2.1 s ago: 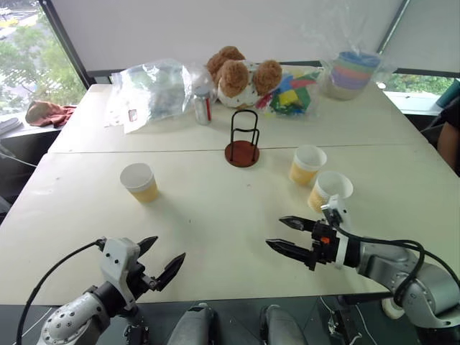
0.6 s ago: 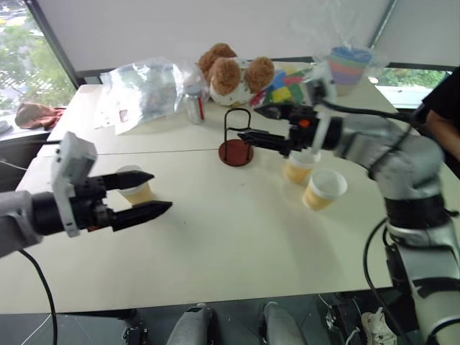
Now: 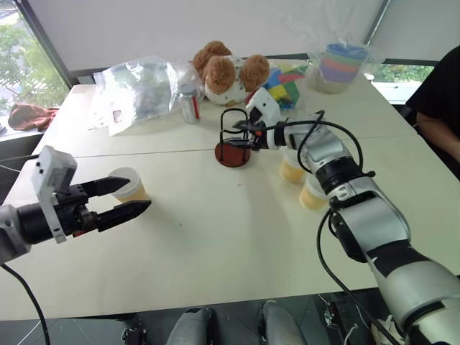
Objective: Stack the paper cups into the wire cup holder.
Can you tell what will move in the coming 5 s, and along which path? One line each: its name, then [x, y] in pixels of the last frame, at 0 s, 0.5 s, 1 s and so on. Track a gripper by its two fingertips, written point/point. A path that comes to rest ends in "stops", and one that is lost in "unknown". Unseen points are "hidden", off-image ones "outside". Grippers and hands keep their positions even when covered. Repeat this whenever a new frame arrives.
wire cup holder with wooden base: [233, 143] [236, 157] [237, 176] [231, 187] [229, 192] stops
yellow and white paper cup: [320, 188] [319, 188] [318, 188] [315, 188] [318, 188] [320, 188] [315, 167] [311, 145] [298, 130] [252, 143] [245, 161]
left gripper: [131, 180]/[152, 202] [130, 181]/[151, 202] [132, 182]/[153, 203] [134, 182]/[154, 204] [144, 183]/[162, 207] [180, 189]/[192, 227] [175, 190]/[188, 226] [170, 190]/[183, 225] [166, 191]/[180, 224] [166, 195]/[181, 227] [167, 196]/[182, 226]
right gripper: [232, 127]/[224, 141] [226, 145]/[224, 149] [220, 162]/[220, 165] [214, 166]/[209, 175] [241, 145]/[221, 171] [329, 138]/[315, 162] [322, 126]/[312, 142] [315, 113]/[309, 123] [299, 106]/[297, 110] [247, 120]/[246, 124] [236, 141]/[235, 144]

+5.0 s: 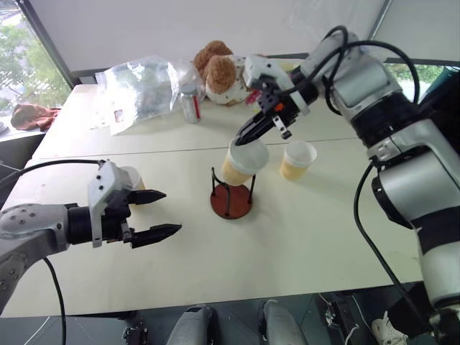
yellow and white paper cup: [245, 161] [238, 176] [232, 183] stops
yellow and white paper cup: [298, 160] [298, 160] [296, 160] [296, 160] [290, 134] [269, 112] [246, 145] [236, 157] [233, 179] stops
left gripper: [167, 196]/[182, 226] [167, 190]/[183, 221] [167, 185]/[183, 216] [166, 184]/[181, 215] [164, 187]/[179, 218] [162, 190]/[176, 220] [163, 189]/[178, 219] [164, 188]/[179, 218] [166, 188]/[181, 218] [122, 158]/[142, 188] [104, 165]/[122, 196]
right gripper: [236, 141]/[235, 144] [231, 135]/[236, 153] [263, 135]/[269, 163] [298, 151]/[300, 168] [295, 134]/[294, 139] [278, 110]/[278, 116] [257, 141]/[256, 147] [246, 154]/[246, 160] [234, 152]/[248, 172] [250, 91]/[256, 119] [270, 169]/[268, 192]

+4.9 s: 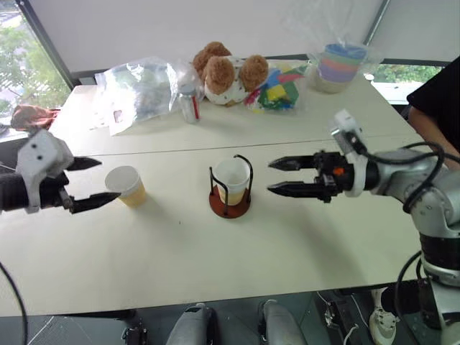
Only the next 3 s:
yellow and white paper cup: [232, 183] [234, 183] [234, 183] [241, 183] stops
yellow and white paper cup: [233, 180] [235, 180] [235, 180] [242, 180] stops
yellow and white paper cup: [126, 187] [129, 185] [127, 183] [193, 111] [234, 140] [238, 161] [242, 177]
left gripper: [102, 163]/[121, 194] [114, 173]/[125, 204] [126, 192]/[128, 196] [188, 119]/[191, 123] [228, 148]/[231, 152] [232, 158]/[232, 166] [244, 143]/[234, 162]
right gripper: [268, 165]/[267, 188] [276, 186]/[274, 209] [278, 190]/[275, 213] [305, 165]/[300, 189] [316, 175]/[306, 198] [313, 174]/[301, 196] [310, 174]/[299, 196]

